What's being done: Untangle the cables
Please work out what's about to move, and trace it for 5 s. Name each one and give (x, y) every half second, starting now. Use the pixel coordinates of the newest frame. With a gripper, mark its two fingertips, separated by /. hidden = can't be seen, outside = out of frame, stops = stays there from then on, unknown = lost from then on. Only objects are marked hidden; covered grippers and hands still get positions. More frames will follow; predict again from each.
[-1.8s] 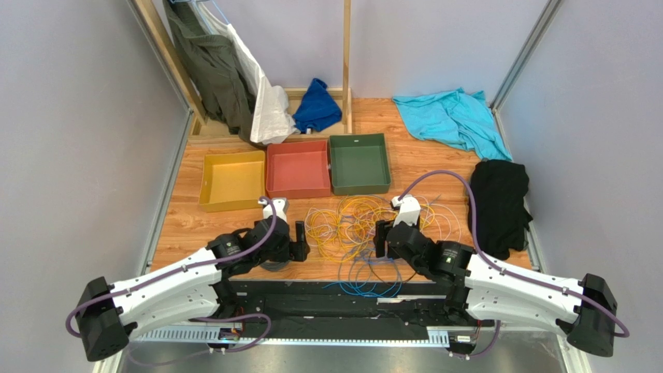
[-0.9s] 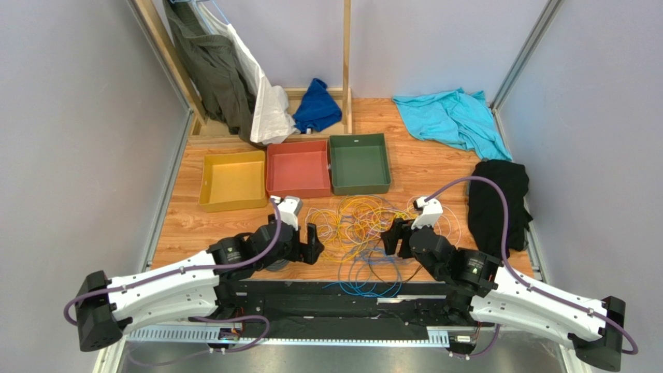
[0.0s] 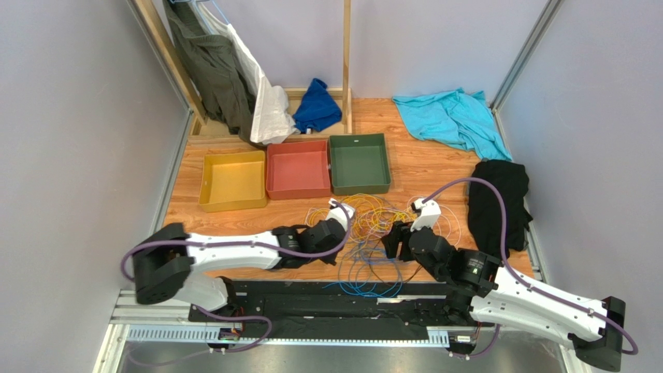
yellow cable: (355, 214) (333, 202) (316, 173) (284, 140) (284, 134) (295, 150) (248, 140) (250, 167) (239, 176) stops
yellow cable: (385, 219) (385, 219) (385, 219) (401, 217) (403, 217) (391, 219) stops
robot's left gripper: (338, 249)/(338, 249) (297, 179)/(297, 179) (275, 125)/(275, 125) (250, 96)/(250, 96) (279, 108)/(279, 108) (274, 95)/(274, 95) (234, 100)/(234, 100) (245, 121)/(245, 121) (235, 162)/(235, 162) (219, 159)/(239, 150) (310, 209)/(326, 210)
robot's right gripper: (383, 238)/(402, 235) (381, 239)/(399, 236) (367, 230)/(386, 226) (359, 226)/(379, 219) (357, 233)/(374, 226) (379, 235)/(396, 230) (384, 236)/(400, 231) (384, 239)/(400, 233) (386, 240)/(402, 235) (385, 241)/(401, 236) (380, 244)/(397, 239)

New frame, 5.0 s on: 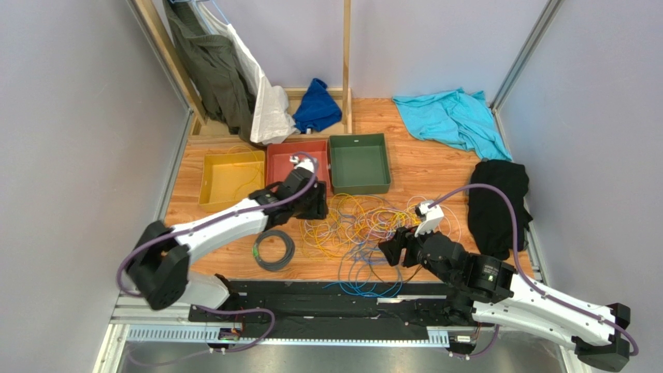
yellow cable: (328, 228) (330, 228) (326, 220) (294, 197) (254, 159) (231, 146) (260, 150) (272, 166) (275, 166) (254, 150) (236, 123)
robot's left gripper: (310, 209)/(326, 210) (326, 214)/(338, 214) (327, 209)/(327, 209) (283, 184)/(283, 184) (213, 133)/(213, 133) (190, 90)/(190, 90) (240, 123)/(240, 123) (261, 114)/(261, 114) (266, 119)/(266, 119) (227, 107)/(227, 107) (205, 74)/(205, 74)
robot's right gripper: (380, 244)/(397, 239) (378, 245)/(395, 240) (378, 245)/(394, 241) (375, 244)/(392, 239) (375, 243)/(391, 238) (376, 241)/(392, 236) (366, 241)/(382, 234) (330, 243)/(343, 235) (313, 235)/(326, 228) (339, 238)/(352, 231) (363, 237)/(376, 230)

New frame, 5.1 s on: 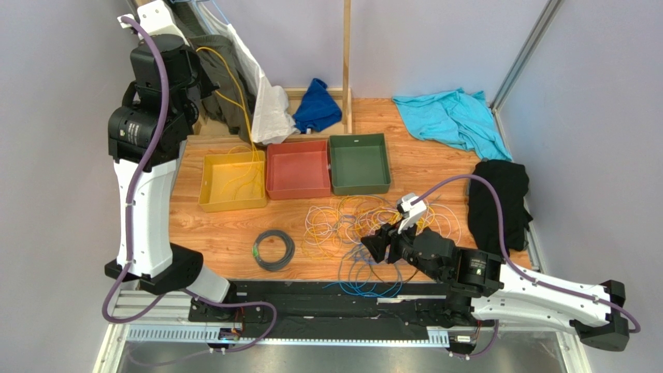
yellow cable: (234, 116) (234, 131) (239, 157) (231, 150) (224, 144) (234, 160) (229, 152) (235, 167) (234, 175) stops
robot's left gripper: (199, 70)/(199, 70) (198, 93)/(198, 93) (213, 126)/(213, 126) (190, 105)/(190, 105) (191, 98)/(191, 98) (209, 126)/(209, 126) (200, 104)/(200, 104) (220, 153)/(220, 153) (223, 191)/(223, 191) (205, 178)/(225, 165) (213, 192)/(233, 177)

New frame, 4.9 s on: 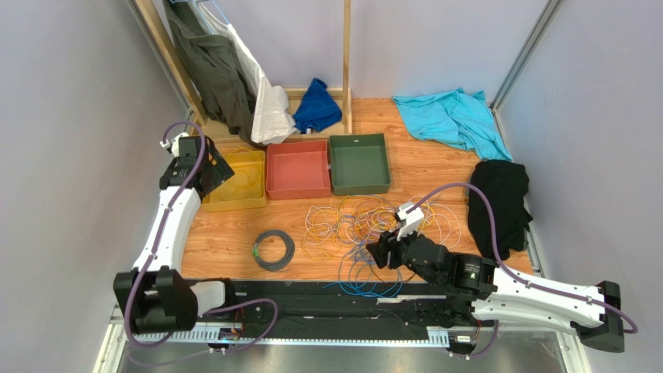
yellow cable: (339, 226) (339, 226) (339, 226) (338, 226) (332, 208) (297, 154) (254, 117) (254, 111) (274, 117) (275, 132) (281, 167)
yellow cable: (387, 220) (387, 220) (387, 220) (387, 220) (387, 220) (387, 220) (387, 220) (396, 219) (403, 219) stops
robot's left gripper: (203, 192)/(225, 175) (291, 210)/(310, 209) (315, 227)/(328, 228) (319, 231)/(325, 231) (313, 201)/(313, 201) (267, 124)/(267, 124) (210, 71)/(210, 71) (211, 62)/(211, 62) (248, 76)/(248, 76) (246, 94)/(246, 94) (255, 137)/(255, 137)
robot's right gripper: (367, 245)/(381, 238) (373, 240)/(387, 235) (373, 243)/(387, 238) (373, 244)/(387, 239) (373, 244)/(387, 239) (373, 244)/(386, 239) (372, 240)/(386, 234) (358, 239)/(373, 231) (323, 231)/(340, 219) (314, 195)/(323, 191) (345, 179)/(345, 179)

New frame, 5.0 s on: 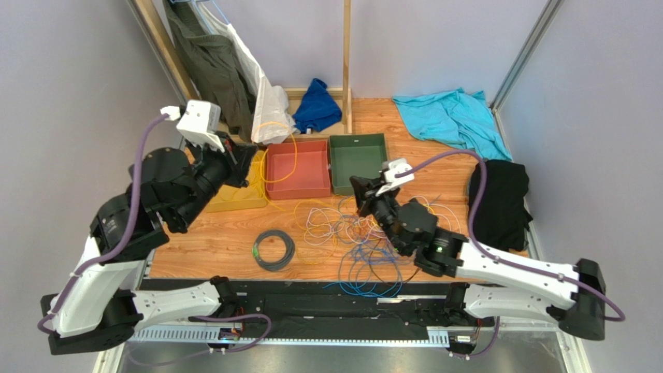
yellow cable: (282, 171) (305, 202) (308, 179) (310, 176) (307, 175) (318, 190) (324, 207) (328, 210) (324, 208) (315, 210) (289, 176)
robot's left gripper: (258, 145)/(258, 145) (294, 175)/(294, 175) (292, 157)/(292, 157) (293, 146)/(293, 146) (291, 147)/(291, 147) (284, 173)/(284, 173) (323, 204)/(323, 204) (326, 216)/(326, 216) (341, 219)/(343, 223) (340, 218)/(340, 218) (310, 180)/(310, 180)
robot's right gripper: (352, 177)/(352, 177) (360, 207)/(371, 202) (355, 258)/(368, 249) (334, 259)/(349, 246) (332, 241)/(335, 239) (341, 198)/(341, 198) (332, 193)/(332, 193) (330, 186)/(330, 186) (309, 184)/(309, 184) (307, 194)/(307, 194) (333, 207)/(360, 193)

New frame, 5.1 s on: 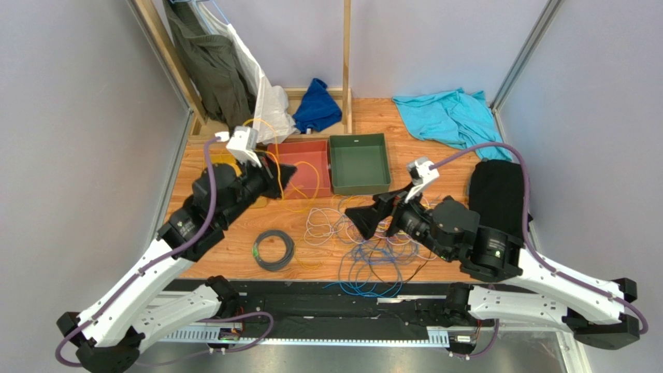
yellow cable: (282, 166) (255, 148) (238, 160) (236, 168) (236, 176) stops
blue cable: (368, 270) (368, 270) (368, 270) (368, 270) (368, 270) (368, 270) (368, 270) (368, 270) (368, 270) (369, 264) (368, 238)
robot's left gripper: (296, 168)/(296, 168) (251, 116)/(251, 116) (232, 135)/(232, 135) (233, 150)/(233, 150) (217, 170)/(242, 159) (230, 177)/(257, 166) (292, 245)/(316, 247) (295, 252)/(318, 254) (295, 253)/(317, 254) (294, 252)/(316, 253) (297, 234)/(319, 238)
robot's right gripper: (347, 209)/(373, 196) (369, 225)/(395, 212) (377, 230)/(402, 217) (375, 233)/(401, 221) (372, 235)/(399, 223) (373, 235)/(400, 224) (361, 241)/(390, 232) (369, 233)/(384, 230) (357, 245)/(377, 239) (367, 237)/(367, 237) (388, 174)/(388, 174)

